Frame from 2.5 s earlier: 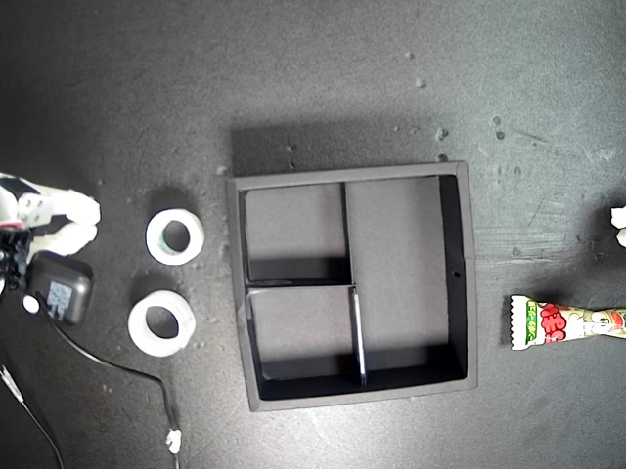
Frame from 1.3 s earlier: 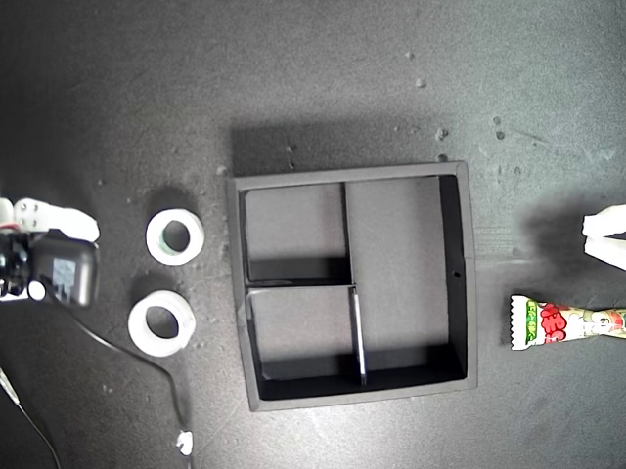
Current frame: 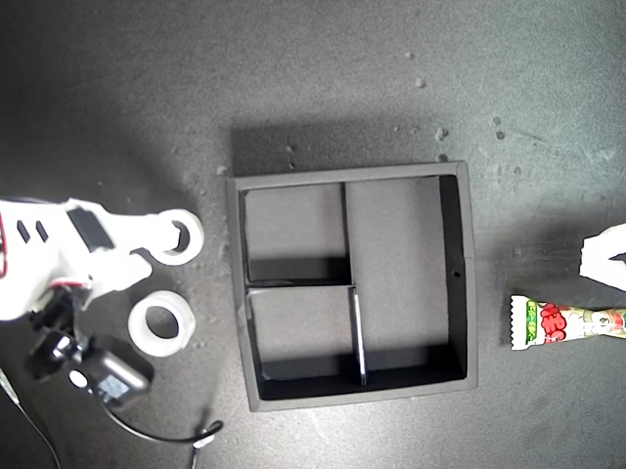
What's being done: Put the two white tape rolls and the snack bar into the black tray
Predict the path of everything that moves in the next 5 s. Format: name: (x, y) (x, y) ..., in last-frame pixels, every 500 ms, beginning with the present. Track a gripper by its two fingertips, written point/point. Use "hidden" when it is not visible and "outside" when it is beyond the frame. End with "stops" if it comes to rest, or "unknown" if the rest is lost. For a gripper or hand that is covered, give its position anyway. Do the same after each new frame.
small white tape roll: (175, 236) (174, 236) (164, 229) (151, 215) (143, 218) (156, 229) (196, 248) (218, 267) (246, 296) (275, 328) (304, 360)
colorful wrapped snack bar: (599, 322) (599, 322) (599, 322) (599, 322) (599, 322) (599, 322) (598, 320) (597, 313) (559, 302) (511, 290) (464, 278)
robot's left gripper: (150, 259)/(162, 242) (152, 259)/(166, 243) (142, 250)/(152, 237) (149, 235)/(150, 231) (142, 238)/(143, 235) (149, 246)/(150, 243) (200, 272)/(202, 269) (206, 274)/(208, 271) (215, 305)/(217, 302) (266, 332)/(268, 329) (282, 372)/(284, 369)
robot's right gripper: (579, 270)/(579, 269) (580, 272)/(580, 272) (580, 273)/(580, 272) outside (624, 381)/(624, 381) outside (603, 332)/(600, 283) (611, 316)/(612, 312) (574, 322)/(573, 320) (538, 303)/(538, 302) (459, 292)/(457, 291)

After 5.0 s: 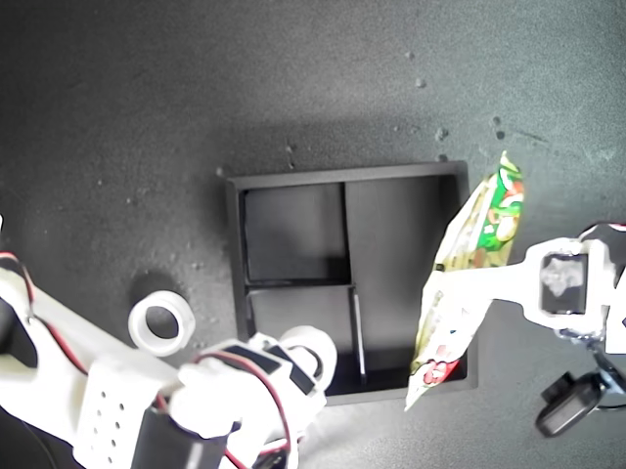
small white tape roll: (304, 360) (303, 352) (301, 345) (299, 338) stops
large white tape roll: (161, 323) (161, 323) (161, 323) (161, 323) (161, 323) (161, 323) (161, 323) (156, 319) (153, 298) (238, 259) (272, 237)
colorful wrapped snack bar: (464, 278) (455, 278) (446, 278) (437, 278) (414, 266) stops
robot's left gripper: (282, 372)/(284, 369) (284, 367)/(286, 365) (285, 361)/(290, 355) (274, 366)/(288, 350) (214, 306)/(225, 287) (129, 320)/(133, 299) (156, 370)/(161, 346) (153, 356)/(159, 327) (147, 315)/(147, 313) (243, 281)/(245, 279) (269, 241)/(271, 238)
robot's right gripper: (459, 292)/(457, 291) (430, 293)/(428, 292) (431, 293)/(429, 292) (432, 291)/(426, 290) (450, 291)/(423, 286) (475, 281)/(457, 270) outside outside (585, 315)/(585, 314) (588, 271)/(588, 271) (611, 248)/(611, 248)

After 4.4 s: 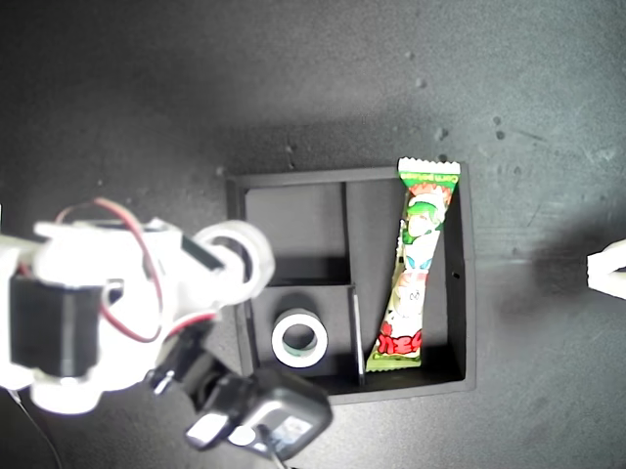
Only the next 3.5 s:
large white tape roll: (231, 263) (265, 242) (299, 221) (313, 212) stops
robot's left gripper: (218, 285)/(219, 282) (273, 242)/(274, 240) (297, 239)/(314, 216) (153, 212)/(155, 207) (95, 224)/(96, 224) (94, 235)/(94, 235) (95, 231)/(95, 231) (78, 229)/(78, 229)
robot's right gripper: (581, 279)/(581, 278) (611, 248)/(611, 248) (611, 248)/(611, 248) (611, 248)/(611, 248) (617, 240)/(617, 240) stops

